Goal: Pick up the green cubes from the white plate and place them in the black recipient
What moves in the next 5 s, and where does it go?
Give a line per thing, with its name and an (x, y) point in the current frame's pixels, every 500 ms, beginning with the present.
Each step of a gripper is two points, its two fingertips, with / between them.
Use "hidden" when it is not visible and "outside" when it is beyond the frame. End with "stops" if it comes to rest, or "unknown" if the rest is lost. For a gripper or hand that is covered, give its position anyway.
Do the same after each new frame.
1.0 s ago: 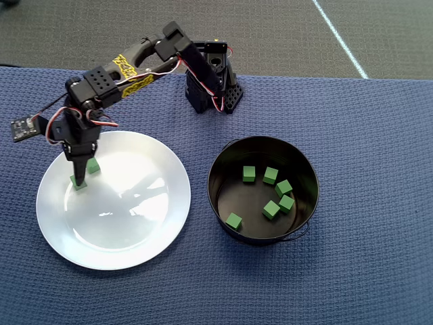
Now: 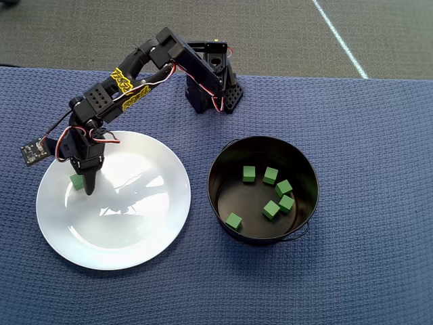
green cube: (78, 181) (76, 179) (106, 181) (187, 195) (247, 206) (247, 215) (246, 223) stops
green cube: hidden hidden (92, 165) (92, 165) (92, 165) (92, 165) (92, 165) (92, 165) (92, 165) (90, 162) (89, 154)
gripper: (76, 175)/(83, 189) (76, 177)/(77, 179) (71, 165)/(71, 168) (170, 185)/(170, 187) (268, 199)/(269, 201) (203, 190)/(214, 208) (97, 165)/(103, 179) (100, 165)/(107, 179) (82, 155)/(87, 169) (81, 158)/(85, 170) (85, 160)/(85, 162)

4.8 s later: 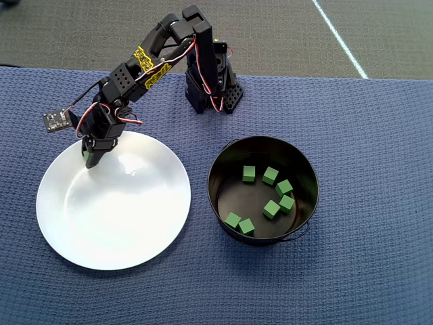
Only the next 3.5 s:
green cube: (89, 156) (89, 152) (191, 180) (254, 204) (258, 216) stops
gripper: (82, 159)/(82, 161) (82, 153)/(82, 156) (164, 178)/(164, 180) (260, 196)/(261, 198) (254, 180)/(260, 197) (211, 134)/(211, 134) (208, 129)/(208, 129) (208, 130)/(208, 130)

